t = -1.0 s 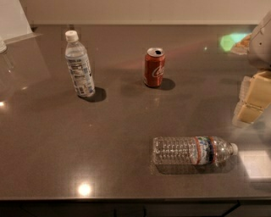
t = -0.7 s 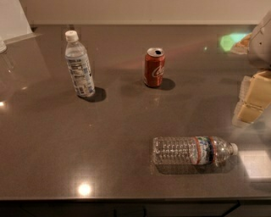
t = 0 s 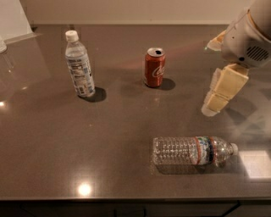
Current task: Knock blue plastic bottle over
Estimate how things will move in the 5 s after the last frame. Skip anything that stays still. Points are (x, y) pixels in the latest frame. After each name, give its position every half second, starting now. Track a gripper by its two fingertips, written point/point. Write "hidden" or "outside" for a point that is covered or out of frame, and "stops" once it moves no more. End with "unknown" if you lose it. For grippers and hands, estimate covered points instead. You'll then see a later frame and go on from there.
plastic bottle with blue-white label: (80, 67) (80, 67) (80, 67) (80, 67) (80, 67) (80, 67) (80, 67) (80, 67) (80, 67) (78, 67) (84, 61)
robot gripper: (207, 113)/(209, 46) (178, 102)/(184, 41) (149, 91)/(156, 34) (124, 83)/(136, 31) (102, 77)/(119, 30) (89, 76)/(111, 34) (79, 78)/(104, 39) (70, 79)/(96, 44) (62, 80)/(84, 49) (65, 72)/(78, 53) (71, 65)/(85, 47)

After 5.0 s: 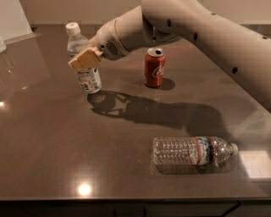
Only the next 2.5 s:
plastic bottle with blue-white label: (84, 61) (97, 56) (114, 63) (116, 73) (119, 82) (121, 89)
robot gripper: (71, 65)/(85, 47) (85, 62)/(97, 43) (105, 71)/(112, 50) (110, 83)/(115, 61) (115, 94)/(118, 73) (118, 102)/(119, 81)

